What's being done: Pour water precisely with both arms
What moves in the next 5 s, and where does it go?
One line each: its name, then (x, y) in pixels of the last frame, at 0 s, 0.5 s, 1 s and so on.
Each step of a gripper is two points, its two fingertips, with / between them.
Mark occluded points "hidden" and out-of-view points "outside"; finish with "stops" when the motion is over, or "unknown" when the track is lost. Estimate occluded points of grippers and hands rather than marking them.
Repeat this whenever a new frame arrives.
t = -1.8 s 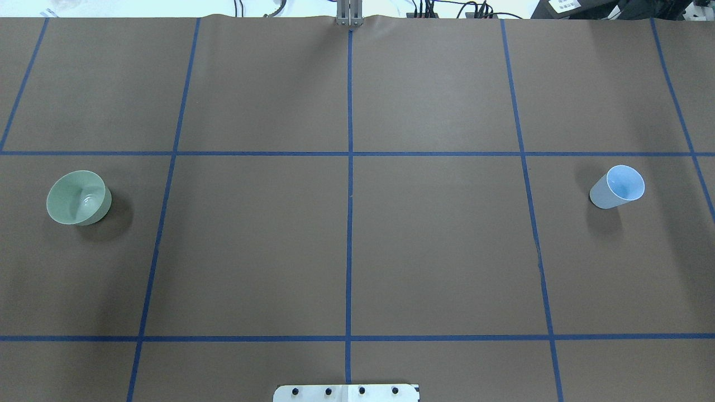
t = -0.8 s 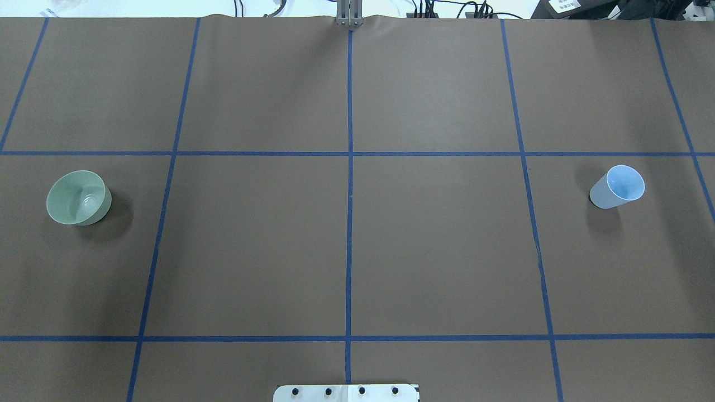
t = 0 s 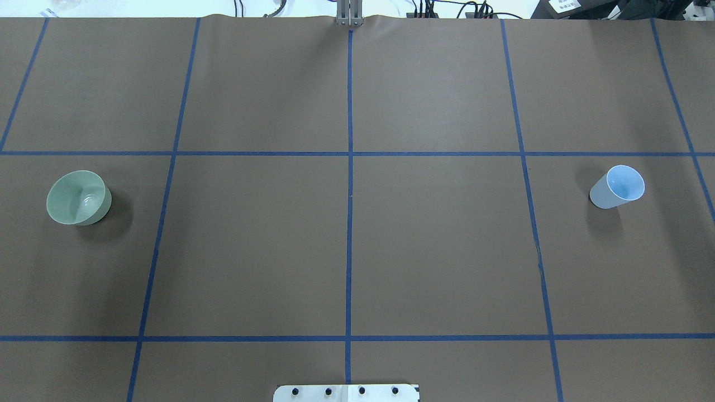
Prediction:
pale green bowl: (78, 198) (78, 198) (78, 198) (78, 198) (78, 198) (78, 198) (79, 197) (82, 194) (85, 191) (97, 179) (134, 156)
robot's left gripper: outside outside outside outside outside/(13, 149) (12, 165)/(47, 168) (25, 177)/(59, 180) (39, 184)/(65, 187) (56, 189)/(63, 190) (68, 179)/(69, 179) (105, 150)/(105, 150)

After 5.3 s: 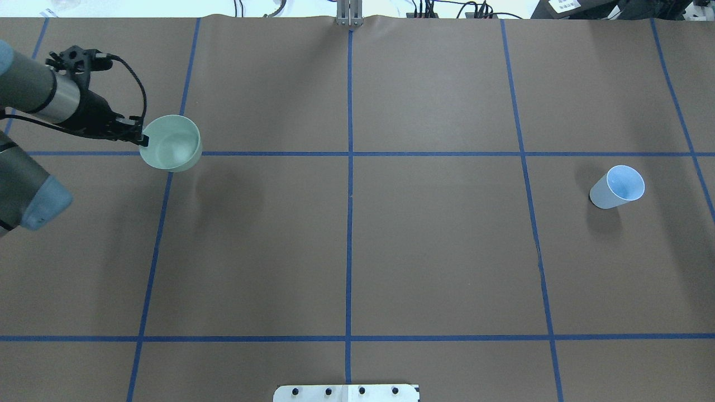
pale green bowl: (171, 143) (240, 149) (304, 166) (348, 176) (353, 179) stops
robot's left gripper: (143, 142)/(144, 142) (213, 148)/(214, 148) (275, 165)/(276, 165) (322, 176)/(323, 176) (321, 182)/(339, 180) (292, 161)/(335, 157) (221, 148)/(271, 153) (115, 114)/(165, 127) (47, 104)/(95, 124) outside/(31, 110) outside/(5, 102)
robot's right gripper: outside outside outside outside outside outside outside outside (654, 108)/(708, 123) (601, 136)/(653, 155) (585, 154)/(632, 178)

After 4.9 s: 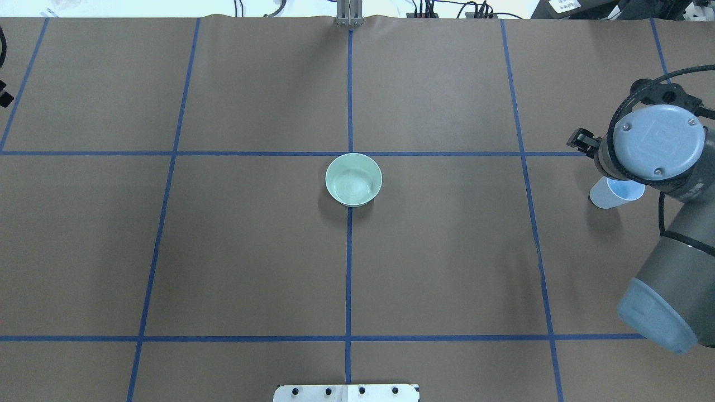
light blue cup: (618, 186) (618, 186) (618, 186) (618, 186) (620, 185) (624, 183) (628, 170) (630, 147) (594, 110) (551, 97) (507, 112)
robot's right gripper: (586, 150)/(635, 173) (577, 166)/(618, 192) (578, 178)/(615, 204) (587, 181)/(623, 208) (601, 176)/(635, 204) (610, 175)/(642, 201) (622, 164)/(647, 185) (620, 139)/(648, 159) (576, 104)/(607, 120) (526, 94)/(557, 106) (479, 110)/(511, 111)

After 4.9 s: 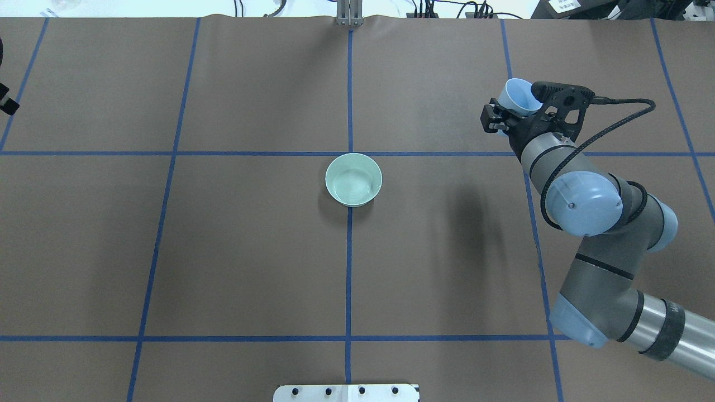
light blue cup: (518, 102) (477, 138) (438, 168) (409, 180) (392, 180) (388, 186) (383, 191) (379, 193) (377, 194) stops
robot's right gripper: (492, 103)/(524, 107) (443, 139)/(471, 132) (417, 182)/(441, 165) (389, 191)/(414, 173) (377, 190)/(403, 172) (375, 196)/(401, 177) (370, 201)/(396, 182) (365, 202)/(390, 182) stops

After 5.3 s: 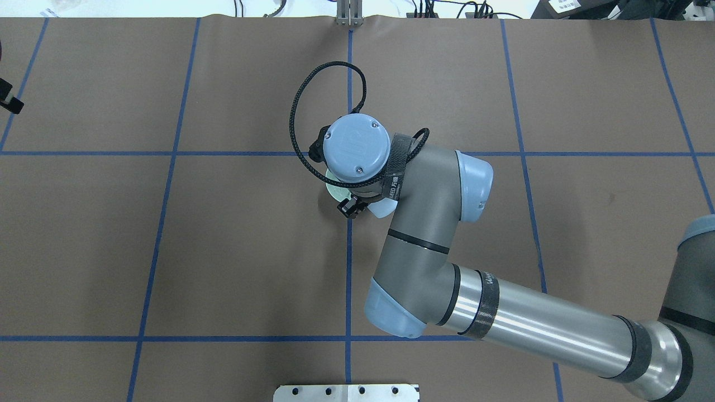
light blue cup: (371, 197) (371, 195) (363, 188) (351, 165) (356, 126) (395, 98) (464, 98) (542, 117) (608, 143) (632, 162) (623, 172)
robot's right gripper: (364, 206)/(387, 182) (362, 204)/(386, 181) (350, 197)/(376, 179) (329, 175)/(361, 167) (330, 127)/(365, 132) (376, 97)/(408, 109) (441, 86)/(470, 102) (523, 110)/(552, 125) (594, 135)/(626, 148) (616, 154)/(648, 166) (606, 160)/(645, 176)

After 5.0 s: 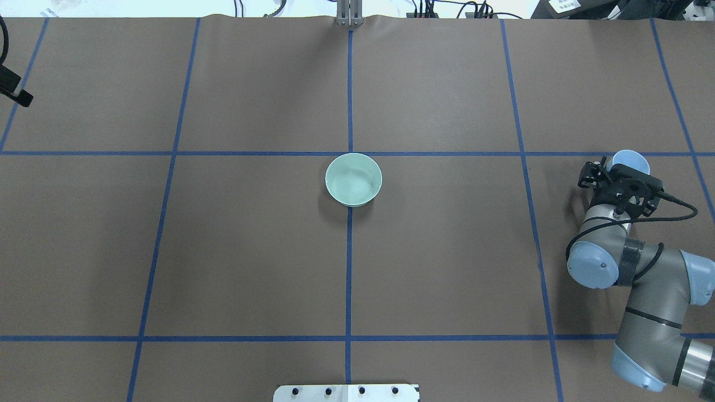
robot's left gripper: outside/(27, 102) outside/(28, 102) outside/(28, 100) outside/(29, 100) outside/(31, 96) outside/(38, 87) (52, 78)/(100, 76) (147, 105)/(196, 100) (229, 147)/(278, 143) (270, 165)/(316, 160) (297, 175)/(338, 169)
robot's right gripper: (606, 160)/(645, 176) (601, 159)/(642, 176) (586, 168)/(626, 186) (580, 175)/(620, 194) (556, 176)/(597, 195) (540, 155)/(584, 170) (570, 91)/(618, 103) (663, 50)/outside outside outside outside

